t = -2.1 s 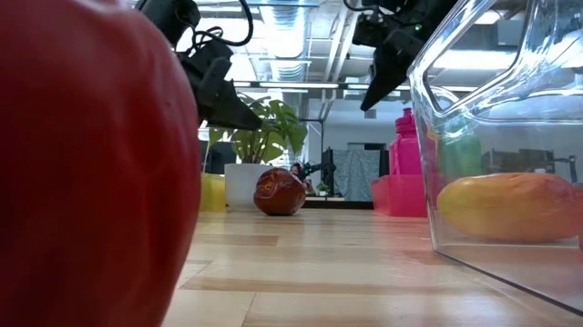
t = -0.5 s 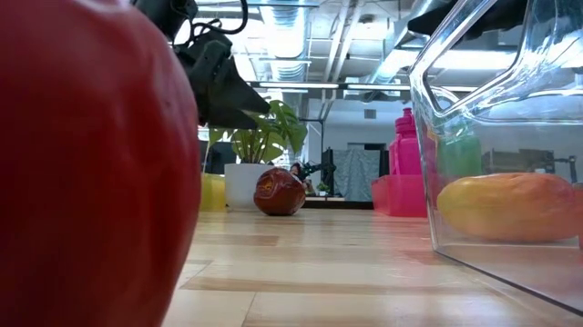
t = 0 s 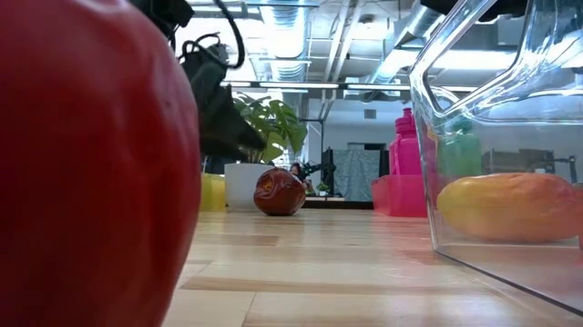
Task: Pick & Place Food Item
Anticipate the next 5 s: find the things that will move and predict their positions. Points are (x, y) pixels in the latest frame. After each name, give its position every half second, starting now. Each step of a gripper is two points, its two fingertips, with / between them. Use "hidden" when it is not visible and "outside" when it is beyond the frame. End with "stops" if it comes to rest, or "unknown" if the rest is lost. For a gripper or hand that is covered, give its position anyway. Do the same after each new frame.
dark red round fruit: (280, 192) (280, 192) (282, 192) (285, 192) (287, 192) (286, 192) (286, 191) (287, 190) (287, 190) (288, 186) (281, 139)
robot's left gripper: (244, 154)/(261, 142) (236, 188)/(262, 190) (252, 192)/(284, 196) (255, 192)/(288, 193) (263, 191)/(295, 186) (266, 192)/(292, 187) (267, 192)/(291, 187) (268, 190)/(292, 185) (268, 191)/(292, 185) (268, 191)/(292, 185) (273, 135)/(294, 119)
robot's right gripper: outside outside outside outside outside outside outside outside (428, 17)/(427, 18) (424, 21)/(423, 22) (426, 24)/(425, 24)

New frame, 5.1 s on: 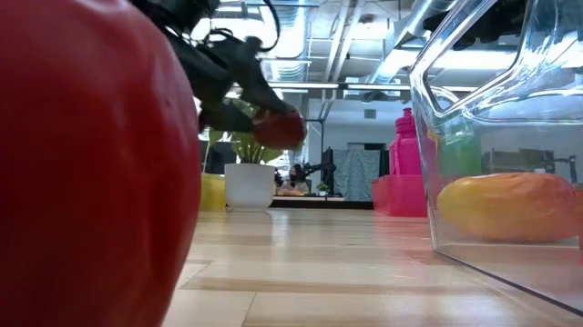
dark red round fruit: (279, 127) hidden hidden hidden hidden (205, 163) stops
robot's left gripper: (263, 129)/(284, 112) (200, 102)/(217, 77) (157, 93)/(180, 82) (168, 109)/(193, 108) (177, 137)/(201, 139) (186, 156)/(209, 158) (182, 156)/(213, 158) (183, 141)/(215, 141) (187, 105)/(215, 97) (196, 98)/(216, 86) (201, 89)/(210, 67)

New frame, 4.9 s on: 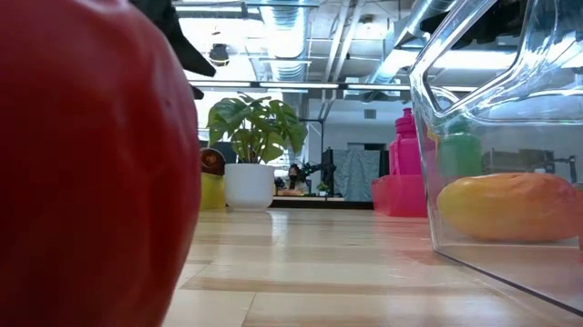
robot's left gripper: (202, 91)/(214, 71) (197, 80)/(200, 49) (196, 83)/(199, 53) (196, 83)/(199, 53) (196, 83)/(199, 53) (196, 82)/(198, 51) (169, 87)/(155, 34) (123, 121)/(103, 67) (110, 110)/(100, 76) (209, 44)/(209, 43) (182, 129)/(182, 129)
robot's right gripper: (423, 25)/(422, 26) (423, 25)/(422, 26) (423, 26)/(422, 26) (423, 26)/(422, 26) (423, 26)/(422, 26) (423, 26)/(422, 26) (422, 27)/(421, 28) (416, 37)/(415, 38) (410, 49)/(409, 49) stops

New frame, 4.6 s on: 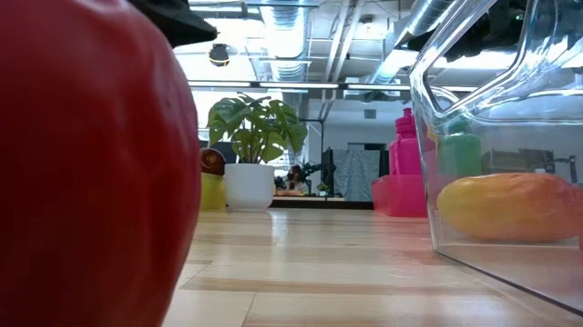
blue salmon can: hidden hidden hidden hidden hidden (195, 203) (198, 203) (200, 202) (207, 202) (214, 202) (235, 202)
robot's left gripper: (216, 34)/(216, 33) (167, 139)/(167, 139) (86, 156)/(86, 156) (64, 157)/(64, 157) (140, 185)/(140, 185) (216, 174)/(216, 174) (215, 146)/(215, 146) (161, 139)/(161, 139) (151, 179)/(151, 179) (177, 215)/(177, 215) (187, 211)/(187, 211)

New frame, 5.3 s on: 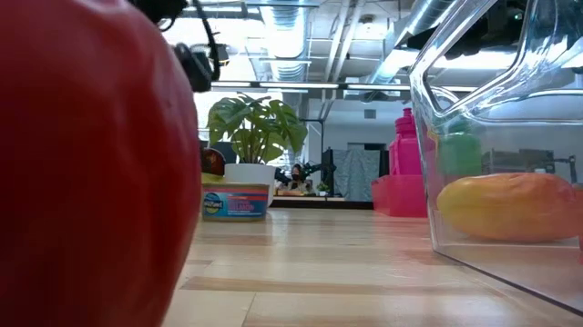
blue salmon can: (235, 202) (235, 202) (224, 196) (214, 191) (203, 185) (204, 185) (205, 185) (206, 185) (210, 185) stops
robot's left gripper: (202, 170)/(202, 170) (211, 154)/(211, 154) (201, 178)/(201, 178) (194, 181)/(194, 181) (176, 193)/(176, 193) (177, 192)/(177, 192) (178, 191)/(178, 191) (182, 176)/(182, 176) (185, 121)/(185, 121) (208, 111)/(208, 111) (226, 116)/(226, 112)

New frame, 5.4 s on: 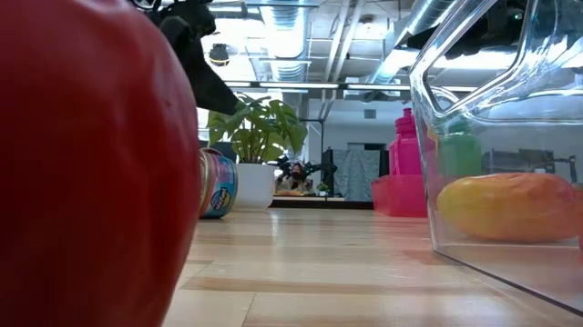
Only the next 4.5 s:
blue salmon can: (212, 185) (212, 185) (212, 185) (212, 185) (210, 185) (211, 185) (221, 185) (229, 184) (229, 184) (240, 184)
robot's left gripper: (232, 109)/(234, 101) (235, 107)/(240, 99) (240, 109)/(232, 106) (228, 164)/(211, 173) (210, 178)/(188, 185) (209, 181)/(193, 186) (208, 206)/(191, 217) (235, 190)/(226, 196) (241, 192)/(236, 197) (236, 209)/(230, 217)
robot's right gripper: (408, 42)/(408, 42) (408, 42)/(408, 42) (408, 42)/(408, 42) (401, 46)/(401, 47) (387, 52)/(387, 52) stops

